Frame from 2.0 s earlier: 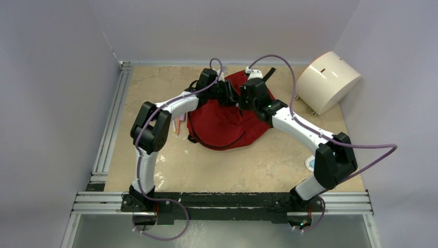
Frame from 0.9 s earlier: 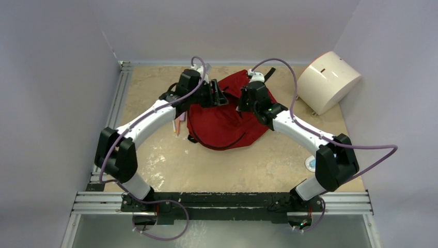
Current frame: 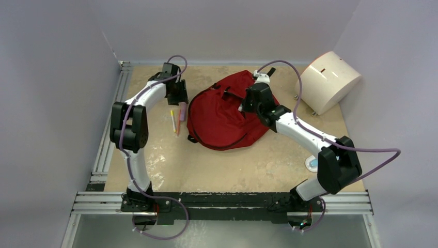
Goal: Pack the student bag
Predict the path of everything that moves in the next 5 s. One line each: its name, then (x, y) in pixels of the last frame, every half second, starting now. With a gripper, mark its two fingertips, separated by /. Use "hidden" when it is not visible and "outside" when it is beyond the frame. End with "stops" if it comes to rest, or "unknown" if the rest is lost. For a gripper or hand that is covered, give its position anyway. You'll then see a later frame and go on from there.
lilac highlighter: (183, 112) (183, 112) (183, 112) (183, 111) (186, 105) (204, 108) (224, 113) (232, 108) (235, 105) stops
robot's left gripper: (180, 104)/(188, 102) (178, 103)/(186, 102) (183, 107)/(190, 107) (183, 107)/(187, 108) (183, 94)/(187, 94) (206, 100)/(210, 100) (226, 108)/(229, 107) (234, 102)/(237, 101) (237, 99)/(240, 98) stops

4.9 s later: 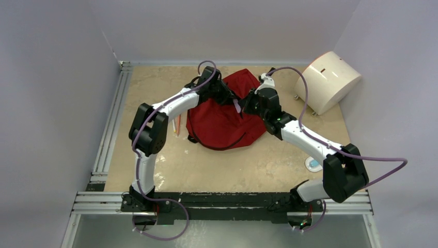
orange pen: (179, 123) (179, 123) (179, 123) (179, 123) (179, 123) (179, 123) (179, 123) (179, 123) (179, 121) (191, 99) (226, 111)
robot's left gripper: (234, 100)/(236, 97) (234, 102)/(240, 96) (229, 102)/(236, 96) (217, 99)/(225, 95) (173, 112)/(180, 109) (176, 115)/(183, 114) (177, 120)/(182, 119) (179, 120)/(182, 120) (179, 120)/(181, 120) (189, 95)/(191, 94) (228, 108)/(229, 107)

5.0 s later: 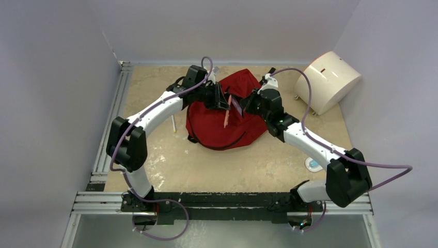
orange pen: (228, 112) (231, 114) (236, 109) stops
robot's left gripper: (228, 108)/(230, 108) (232, 111)/(233, 110) (236, 105)/(238, 104) (238, 101)/(240, 100) (240, 100)/(241, 99) (240, 100)/(243, 98) (237, 101)/(241, 98) (224, 105)/(230, 103) (181, 108)/(186, 105) (173, 120)/(180, 118) (170, 120)/(176, 119)

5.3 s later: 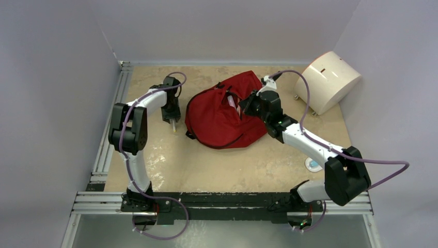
white pen with yellow cap: (173, 121) (173, 121) (173, 114) (196, 106) (221, 109) (232, 111) (235, 110) (236, 107) stops
robot's left gripper: (171, 122)/(177, 121) (172, 122)/(175, 122) (172, 117)/(174, 116) (187, 101)/(189, 100) (227, 109)/(229, 109) (231, 113)/(233, 113) (236, 109)/(238, 109) (240, 104)/(242, 104) (241, 102)/(242, 101) (241, 102)/(244, 100) (236, 105)/(241, 103)

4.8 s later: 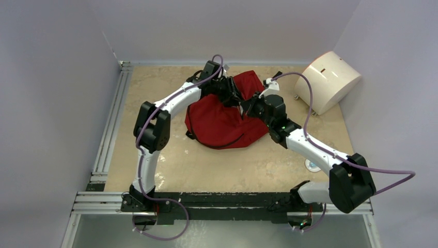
robot's left gripper: (240, 103)/(244, 100) (230, 103)/(236, 100) (222, 110)/(228, 108) (218, 108)/(226, 105) (218, 108)/(225, 106) (221, 108)/(222, 108) stops
robot's right gripper: (241, 103)/(241, 103) (241, 103)/(241, 103) (241, 103)/(241, 103) (241, 103)/(241, 103) (241, 104)/(241, 104) (241, 104)/(241, 104) (234, 111)/(235, 111) (229, 115)/(234, 115) (231, 98)/(237, 99) (225, 86)/(233, 88) (228, 89)/(234, 92)

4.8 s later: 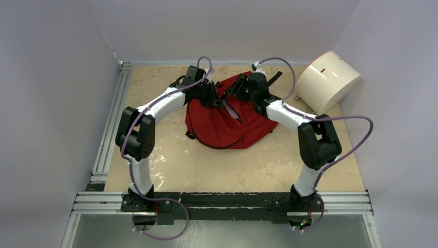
robot's left gripper: (222, 105)/(223, 105) (223, 105)/(223, 105) (223, 105)/(224, 105) (223, 106)/(224, 105) (223, 107)/(224, 106) (224, 107)/(224, 107) (223, 107)/(225, 106) (211, 92)/(216, 90) (215, 93)/(220, 90) (219, 92)/(222, 88) (223, 93)/(227, 89)
robot's right gripper: (228, 89)/(235, 92) (226, 89)/(232, 92) (227, 84)/(232, 87) (227, 82)/(232, 86) (224, 85)/(229, 88) stops

